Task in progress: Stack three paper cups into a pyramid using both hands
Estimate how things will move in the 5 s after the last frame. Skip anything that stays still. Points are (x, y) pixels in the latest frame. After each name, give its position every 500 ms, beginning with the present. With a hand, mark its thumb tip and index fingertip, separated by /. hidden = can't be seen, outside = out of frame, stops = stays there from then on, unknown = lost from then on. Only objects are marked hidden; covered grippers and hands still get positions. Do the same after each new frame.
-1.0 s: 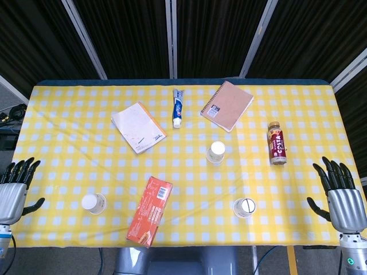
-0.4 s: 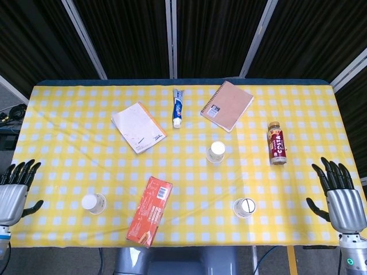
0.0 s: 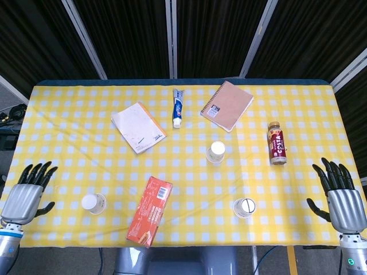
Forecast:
white paper cup: (94, 203) (94, 203) (96, 203) (102, 181) (142, 149) (170, 148) (192, 151) (198, 152) stops
left robot hand: (54, 203)/(57, 167) (79, 211)/(91, 181) (90, 210)/(100, 194) (94, 188)/(104, 172) (135, 153)/(144, 137) (165, 152)/(176, 137) (187, 156)/(199, 138) (180, 158)/(195, 131) (134, 161)/(144, 127) (74, 190)/(76, 154) (62, 197)/(61, 161)
right robot hand: (307, 199)/(313, 165) (310, 199)/(317, 164) (312, 198)/(319, 163) (314, 197)/(322, 162) (322, 192)/(332, 158) (326, 191)/(338, 157) (328, 190)/(340, 157) (326, 191)/(338, 158) (319, 197)/(329, 162) (298, 210)/(301, 172) (273, 221)/(268, 186)

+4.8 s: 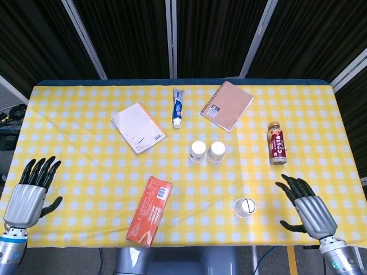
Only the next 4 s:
white paper cup with black line: (244, 208) (244, 208) (245, 208) (243, 208) (238, 191) (226, 164) (207, 149) (204, 145) (206, 145)
left robot hand: (61, 198)/(60, 161) (62, 196)/(61, 160) (63, 196)/(63, 160) (63, 196)/(62, 159) (61, 194)/(60, 157) (59, 192)/(57, 155) (58, 189)/(55, 152) stops
right robot hand: (280, 221)/(276, 183) (262, 220)/(256, 190) (255, 218)/(249, 195) (253, 216)/(248, 198) (248, 199)/(244, 181) (237, 173)/(234, 154) (217, 155)/(214, 137) (213, 150)/(211, 134) (215, 150)/(213, 134)

